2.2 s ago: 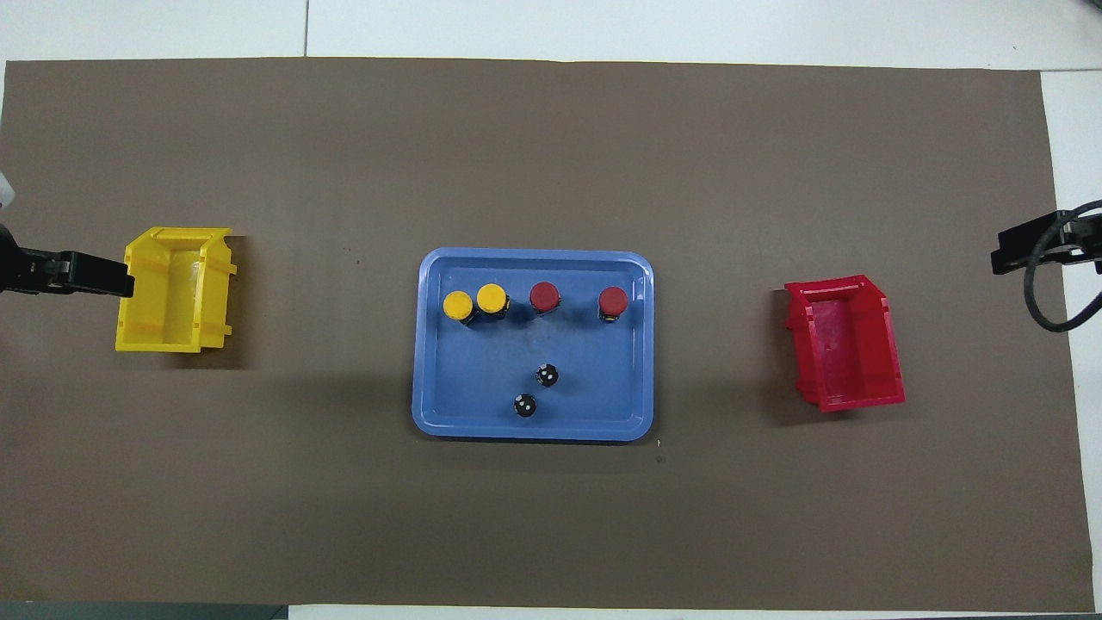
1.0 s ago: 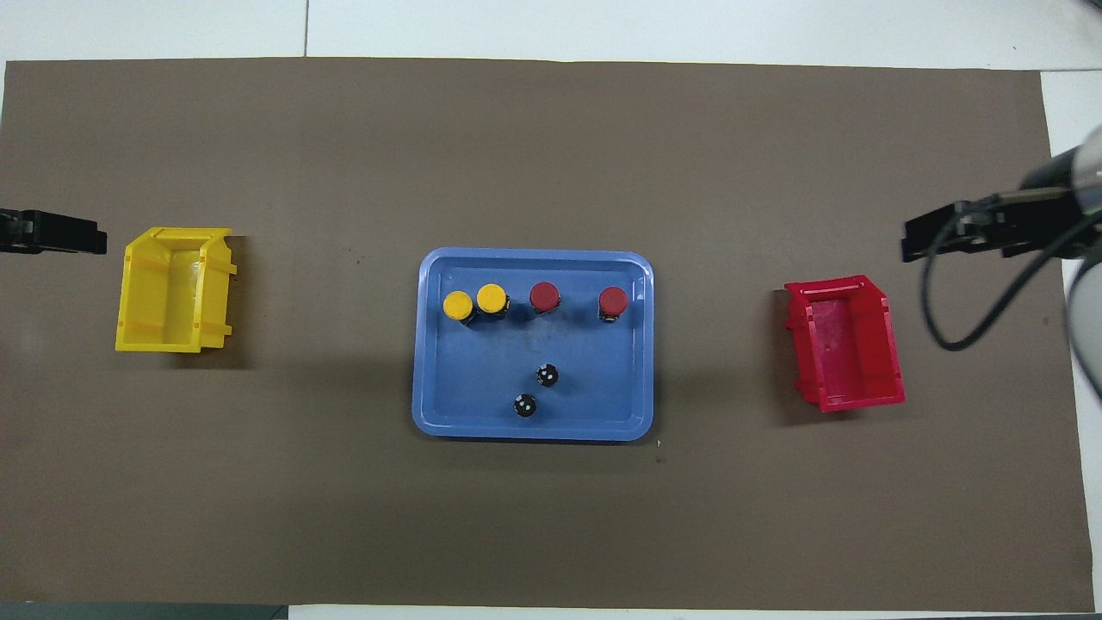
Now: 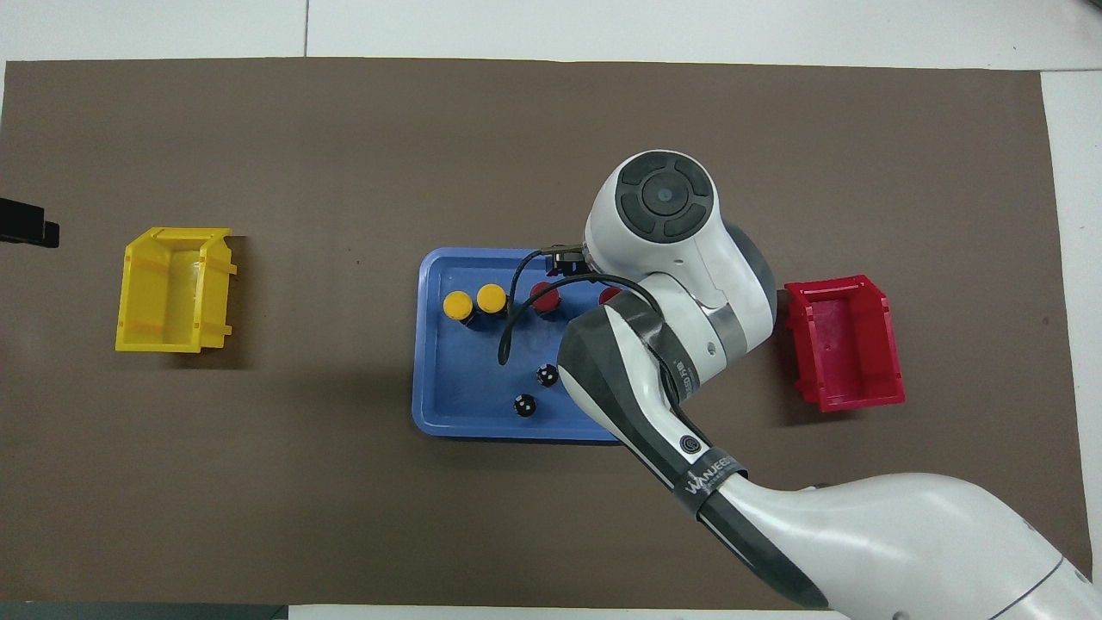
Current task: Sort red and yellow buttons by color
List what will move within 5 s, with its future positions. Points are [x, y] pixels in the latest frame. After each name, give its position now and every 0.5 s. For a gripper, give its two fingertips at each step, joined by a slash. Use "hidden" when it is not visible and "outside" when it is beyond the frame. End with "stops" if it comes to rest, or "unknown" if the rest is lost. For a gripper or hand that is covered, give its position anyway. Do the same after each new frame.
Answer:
red button: [613, 303] [613, 303] hidden hidden hidden hidden hidden hidden [844, 356] [844, 356] hidden
yellow button: [460, 307] [460, 307] [460, 307] [460, 307] [460, 307] [460, 307] [460, 307] hidden hidden hidden [383, 314]
robot's left gripper: [46, 242]/outside [52, 281]/outside [130, 271]/[40, 269] [366, 269]/[295, 274] [439, 285]/[387, 289] [467, 304]/[413, 295] [463, 308]/[411, 292] [466, 314]/[416, 296] [470, 309]/[421, 292] [461, 305]/[435, 297] [418, 315]/[388, 308]
robot's right gripper: [639, 275]/[574, 277] [637, 294]/[587, 296] [627, 301]/[600, 302] [733, 270]/[702, 273] [878, 314]/[848, 320] [870, 336]/[842, 341] [857, 353]/[829, 359] [865, 350]/[825, 358] [890, 322]/[845, 331] [857, 285]/[806, 294] [764, 257]/[706, 260]

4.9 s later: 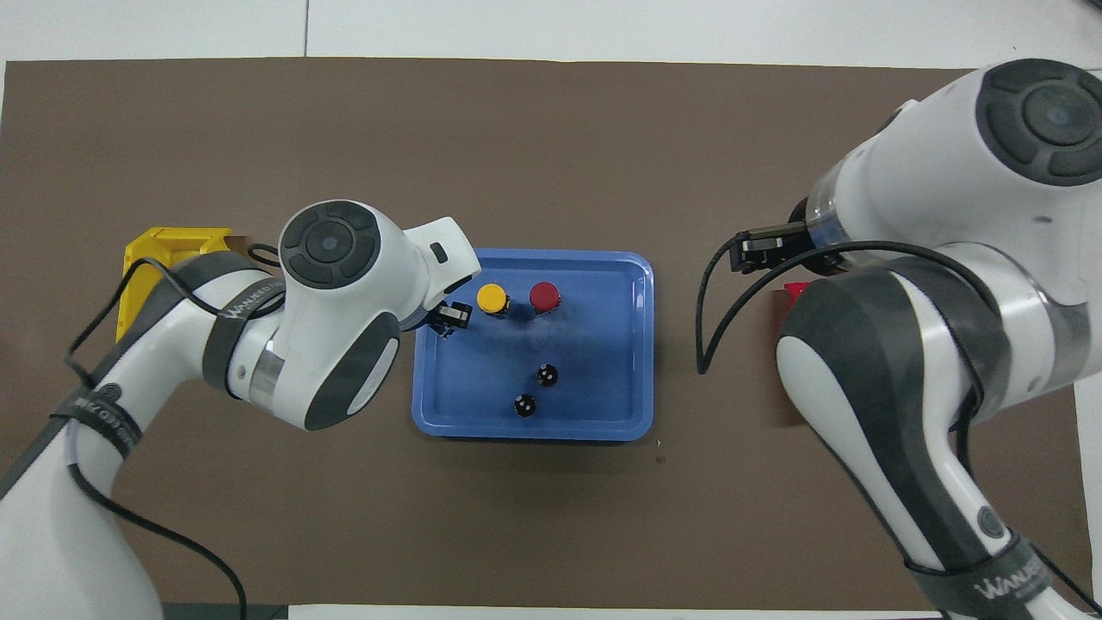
red button: [544, 298] [544, 298] hidden hidden hidden [727, 260] [839, 291] [838, 310] stops
yellow button: [437, 320] [162, 289] [100, 279] [142, 291] [165, 306] [167, 310] [168, 309] [169, 308] [169, 308] hidden [169, 308]
robot's left gripper: [439, 315]/[411, 308] [147, 280]/[109, 283] [85, 269]/[51, 278] [151, 286]/[122, 295] [174, 305]/[145, 314] [171, 307]/[143, 316] [174, 307]/[138, 315] [170, 296]/[123, 306] [209, 241]/[131, 249] [439, 269]/[371, 274] [500, 282]/[439, 284]
robot's right gripper: [798, 258]/[740, 263] [614, 279]/[562, 278] [574, 290]/[526, 291] [570, 295]/[526, 297] [566, 287]/[538, 288] [786, 248]/[754, 253] [859, 282]/[830, 287] [860, 300]/[832, 305] [854, 309]/[825, 314] [877, 299]/[839, 306] [967, 263]/[895, 277]

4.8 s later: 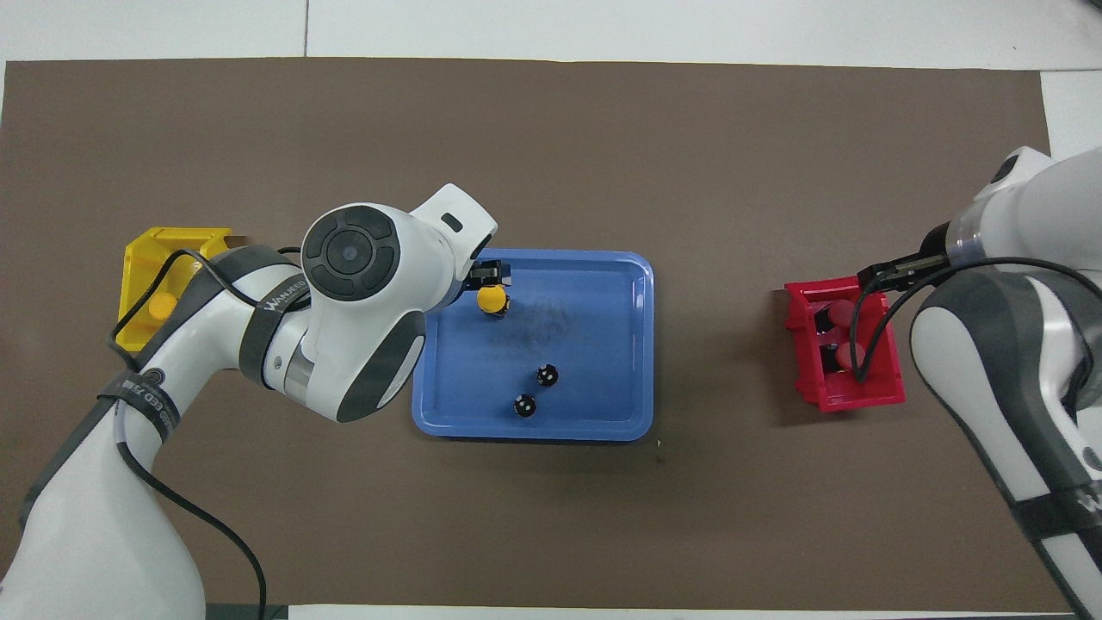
yellow button: [492, 300] [492, 300] [481, 301] [281, 220] [161, 208] [143, 226] [157, 247] [166, 258] stops
robot's left gripper: [488, 276]/[425, 279] [510, 290]/[453, 292] [491, 292]/[463, 295] [312, 203]/[280, 208] [144, 195]/[112, 202] [144, 216]/[115, 223] [158, 233]/[129, 239] [174, 247]/[145, 252] [180, 250]/[149, 257] [180, 242]/[133, 251] [185, 229]/[113, 231]
robot's right gripper: [917, 276]/[870, 285] [1082, 267]/[987, 276] outside/[1016, 274] outside/[1011, 267] [1096, 268]/[1000, 268] stops

